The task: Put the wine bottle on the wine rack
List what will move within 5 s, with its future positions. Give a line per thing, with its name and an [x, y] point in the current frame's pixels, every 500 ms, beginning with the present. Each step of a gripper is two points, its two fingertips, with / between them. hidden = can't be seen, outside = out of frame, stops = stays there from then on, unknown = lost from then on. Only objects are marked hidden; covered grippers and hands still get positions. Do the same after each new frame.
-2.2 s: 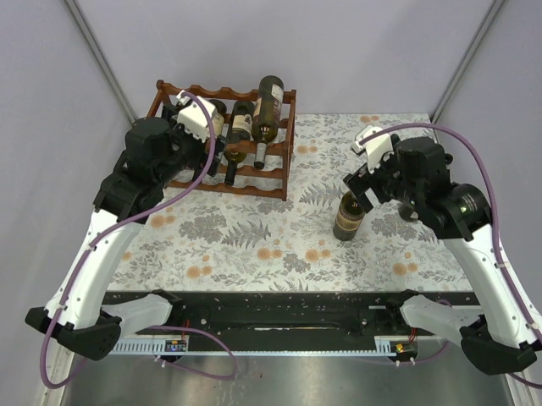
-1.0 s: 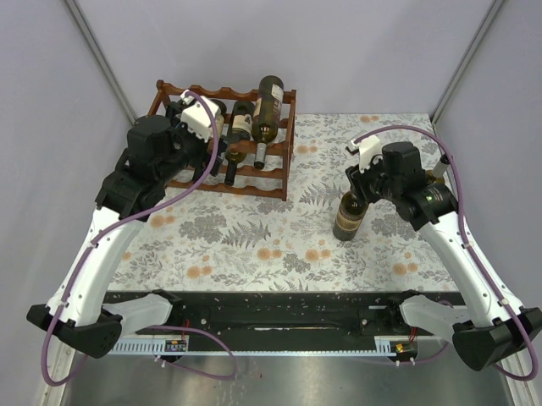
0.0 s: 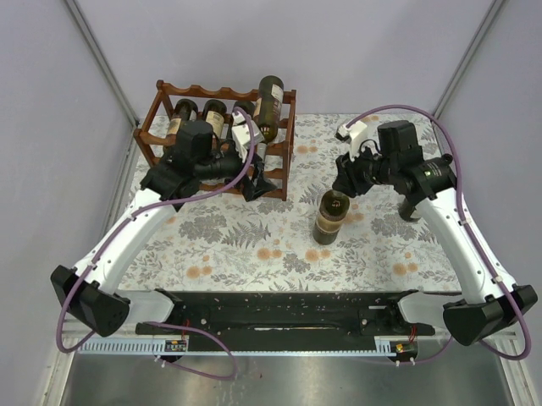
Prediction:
dark wine bottle with brown label: [333, 212] [323, 206] [315, 200] [314, 193] [310, 184] [309, 182] [307, 182] [297, 167] [290, 153] [285, 142] [283, 140]
robot's left gripper: [263, 161]/[278, 187] [289, 173]/[298, 200] [305, 181]/[312, 208] [306, 183]/[310, 211] [305, 192]/[306, 219] [311, 195]/[310, 219] [305, 199]/[304, 221] [298, 191]/[299, 212] [290, 175]/[292, 195] [290, 170]/[292, 190] [292, 166]/[293, 185]
robot's right gripper: [334, 186]/[341, 179] [325, 171]/[331, 163] [318, 174]/[323, 166] [319, 163]/[325, 154] [319, 150]/[325, 141] [318, 149]/[324, 140] [315, 152]/[325, 138] [311, 149]/[330, 127] [306, 170]/[322, 146] [283, 165]/[290, 146] [272, 166]/[275, 147]

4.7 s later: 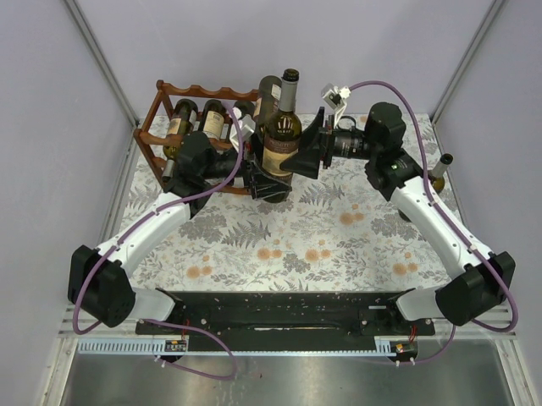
dark wine bottle with brown label: [282, 139] [284, 140] [287, 142] [287, 145] [287, 148] [291, 151] [299, 173] [301, 190] [302, 192] [302, 194] [302, 197]
robot's left gripper: [291, 167]/[293, 186] [294, 168]/[296, 187] [295, 170]/[298, 189] [292, 167]/[295, 191] [283, 164]/[287, 191] [261, 172]/[268, 201] [248, 137]/[249, 180] [276, 140]/[257, 169] [281, 134]/[260, 157] [285, 134]/[263, 155] [289, 143]/[270, 158]
robot's right gripper: [280, 165]/[284, 147] [267, 166]/[270, 148] [267, 167]/[269, 150] [268, 171]/[270, 153] [269, 172]/[272, 154] [274, 175]/[280, 156] [287, 197]/[295, 178] [288, 212]/[296, 194] [289, 215]/[296, 198] stops

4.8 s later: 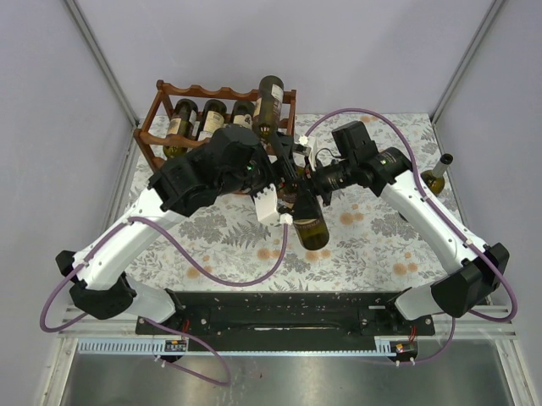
dark wine bottle with brown label: [302, 195] [304, 200] [304, 203] [305, 207] [305, 211] [305, 214] [300, 219] [283, 228] [277, 229] [270, 208] [248, 165]
robot's left gripper: [292, 140]/[270, 158] [285, 152]/[269, 164] [284, 161]/[272, 170] [283, 164]/[273, 170] [280, 171]/[271, 178] [271, 179]/[264, 189] [268, 182]/[262, 191] [262, 203]/[254, 212] [257, 210]/[250, 219] [237, 195]/[234, 207] [212, 173]/[217, 185]
robot's right gripper: [288, 218]/[295, 200] [289, 218]/[295, 201] [289, 218]/[295, 202] [290, 220]/[296, 203] [291, 224]/[297, 209] [290, 226]/[294, 212] [289, 227]/[294, 213] [286, 219]/[291, 203] [285, 216]/[290, 199] [298, 171]/[314, 155] [302, 153]/[320, 139]

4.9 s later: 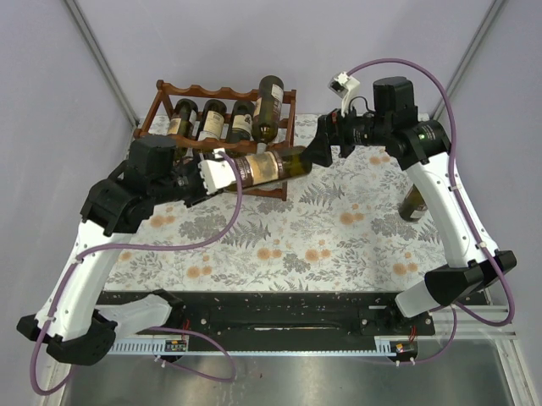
dark wine bottle with brown label: [252, 170] [214, 124] [167, 91] [163, 85] [165, 87] [168, 92] [171, 97] [172, 99] [171, 101] stops
robot's left gripper: [215, 175]/[219, 187] [182, 151]/[192, 159] [148, 127]/[160, 130] [148, 119]/[159, 121] [150, 114]/[161, 116] [151, 117]/[161, 119] [154, 125]/[164, 127] [155, 125]/[165, 127] [156, 127]/[166, 130] [155, 129]/[165, 131] [145, 126]/[169, 132]
robot's right gripper: [301, 156]/[319, 141] [308, 141]/[328, 128] [308, 144]/[327, 131] [306, 149]/[324, 136] [306, 154]/[323, 141] [306, 156]/[323, 144] [306, 157]/[323, 145] [306, 160]/[323, 149] stops

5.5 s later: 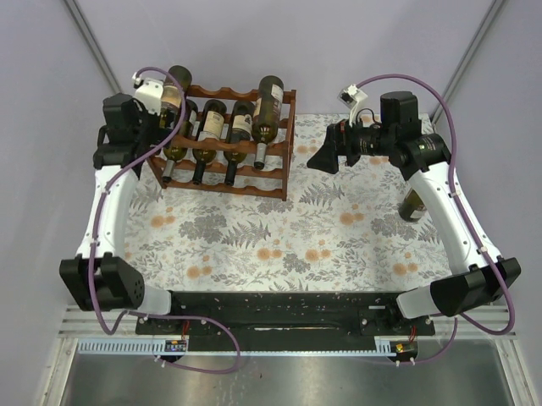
olive green wine bottle: [424, 192] [424, 192] [424, 192] [424, 192] [424, 192] [424, 192] [416, 190] [387, 176] [363, 166] [355, 164] [348, 162]
robot's left gripper: [135, 120]/[166, 129] [147, 109]/[183, 125] [191, 125]/[220, 148] [199, 126]/[226, 151] [202, 128]/[228, 155] [204, 131]/[230, 158] [213, 134]/[238, 162] [252, 137]/[272, 166] [301, 151]/[315, 179] [327, 149]/[339, 175] [331, 166]/[339, 192]
robot's right gripper: [308, 163]/[325, 151] [345, 154]/[375, 138] [403, 165]/[443, 155] [430, 165]/[469, 162] [429, 169]/[461, 169] [431, 168]/[442, 169] [423, 168]/[433, 168] [396, 156]/[405, 153] [370, 137]/[378, 132] [357, 139]/[364, 134] [352, 128]/[359, 122]

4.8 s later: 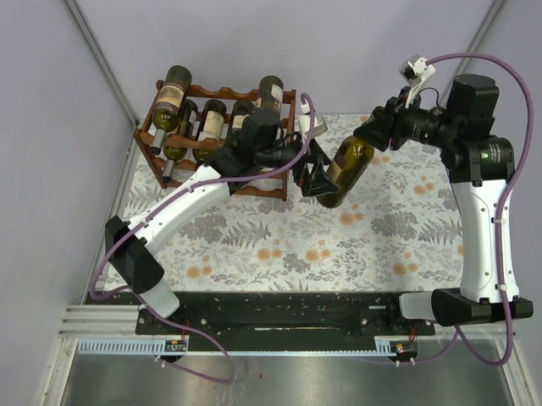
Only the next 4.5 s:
olive green wine bottle: [351, 162] [346, 160] [344, 156] [335, 151] [317, 140] [311, 131] [311, 129] [310, 129] [310, 132] [311, 135]
robot's left gripper: [331, 163]/[340, 189] [337, 170]/[342, 196] [343, 181]/[346, 201] [334, 182]/[336, 201] [315, 170]/[318, 189] [313, 165]/[318, 182] [315, 164]/[319, 180] [314, 164]/[319, 181] [312, 165]/[317, 187] [309, 166]/[316, 189]
robot's right gripper: [354, 131]/[361, 125] [349, 127]/[355, 122] [348, 120]/[354, 115] [345, 125]/[353, 118] [333, 139]/[347, 124] [313, 145]/[318, 129] [296, 154]/[301, 138] [295, 154]/[300, 138] [296, 158]/[301, 143] [296, 161]/[302, 147]

